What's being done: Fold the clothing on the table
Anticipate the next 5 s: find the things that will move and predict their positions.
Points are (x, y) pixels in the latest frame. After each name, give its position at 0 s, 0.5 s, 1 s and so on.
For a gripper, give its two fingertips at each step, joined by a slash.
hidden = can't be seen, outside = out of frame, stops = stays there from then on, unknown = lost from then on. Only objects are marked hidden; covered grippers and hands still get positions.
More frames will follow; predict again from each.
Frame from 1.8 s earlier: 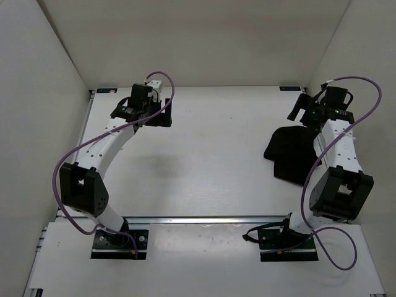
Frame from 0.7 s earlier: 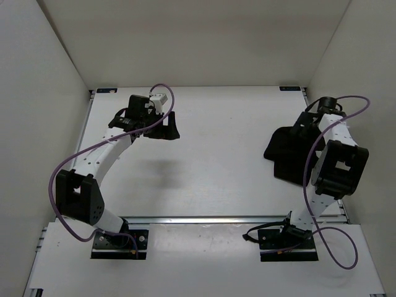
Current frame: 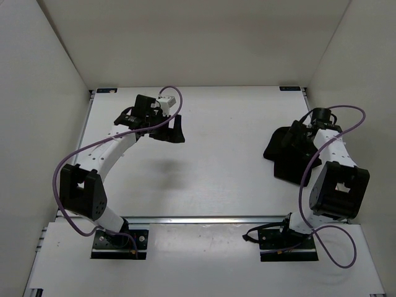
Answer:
black garment: (293, 154) (290, 149) (287, 145) (275, 142) (249, 142) (244, 142) (244, 144) (221, 140) (208, 140) (202, 143) (200, 141)
robot's left gripper: (168, 136)/(185, 139) (168, 135)/(185, 137) (184, 138)/(196, 136) (199, 136)/(207, 129) (200, 143)/(207, 132) (208, 147)/(212, 134) (210, 142)/(211, 140) (195, 127)/(195, 127) (180, 135)/(180, 135) (176, 152)/(176, 152) (173, 158)/(173, 158)
robot's right gripper: (284, 147)/(302, 157) (283, 155)/(296, 165) (293, 148)/(293, 148) (251, 122)/(251, 122) (226, 132)/(226, 132) (223, 133)/(223, 133) (224, 136)/(224, 136) (226, 146)/(238, 145) (223, 155)/(238, 156) (211, 145)/(224, 146) (204, 154)/(215, 152)

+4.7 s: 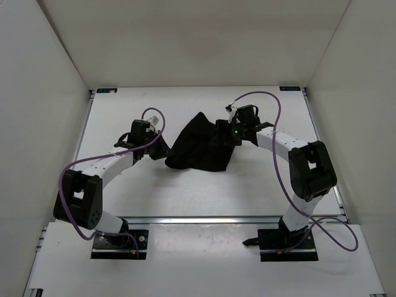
black garment: (201, 145) (200, 138) (199, 132) (211, 81) (208, 149) (207, 139) (202, 91) (203, 118) (204, 156) (205, 163) (205, 163)
robot's left gripper: (174, 153)/(174, 153) (172, 160)/(172, 160) (166, 147)/(166, 147) (164, 66)/(164, 66) (169, 169)/(169, 169) (171, 136)/(171, 136) (169, 68)/(169, 68) (167, 172)/(167, 172) (173, 153)/(173, 153) (165, 138)/(182, 134) (184, 146)/(184, 146)
robot's right gripper: (209, 145)/(221, 145) (206, 153)/(211, 151) (211, 118)/(211, 118) (246, 55)/(246, 55) (241, 170)/(241, 170) (240, 135)/(240, 135) (248, 74)/(248, 74) (244, 170)/(244, 170) (239, 163)/(239, 163) (238, 147)/(250, 150) (234, 164)/(242, 166)

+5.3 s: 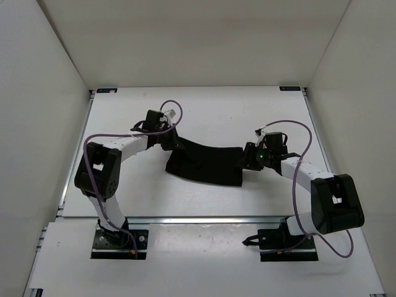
black garment: (205, 163) (205, 163) (205, 161) (205, 159) (214, 146) (209, 155) (221, 155) (221, 160) stops
robot's left gripper: (184, 148)/(184, 148) (172, 142)/(185, 137) (174, 160)/(183, 159) (173, 163)/(177, 163) (192, 164)/(192, 164) (199, 164)/(199, 164) (195, 164)/(196, 164) (194, 164)/(194, 164) (191, 162)/(191, 162) (192, 166)/(193, 166) (198, 169)/(198, 169)
robot's right gripper: (235, 165)/(240, 166) (234, 167)/(247, 170) (232, 165)/(241, 167) (229, 164)/(229, 164) (230, 130)/(230, 130) (205, 152)/(205, 152) (244, 146)/(244, 146) (246, 172)/(256, 175) (243, 173)/(256, 179) (246, 181)/(246, 181) (248, 155)/(248, 155)

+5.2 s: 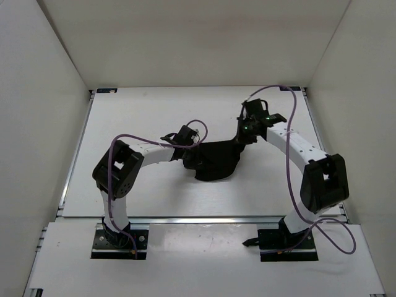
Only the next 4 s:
black garment: (217, 159) (216, 160) (222, 160) (219, 158) (216, 156) (208, 157) (201, 158) (201, 158) (195, 157)
robot's left gripper: (202, 169)/(203, 169) (204, 166)/(204, 166) (204, 166)/(205, 166) (205, 167)/(205, 167) (205, 167)/(205, 166) (186, 161)/(195, 156) (188, 144)/(192, 143) (192, 162)/(193, 162) (175, 162)/(187, 158)
robot's right gripper: (235, 144)/(235, 144) (219, 158)/(219, 158) (243, 157)/(243, 157) (220, 156)/(220, 156) (199, 156)/(212, 156) (223, 146)/(223, 146) (219, 157)/(219, 157) (212, 153)/(212, 153) (215, 149)/(217, 150)

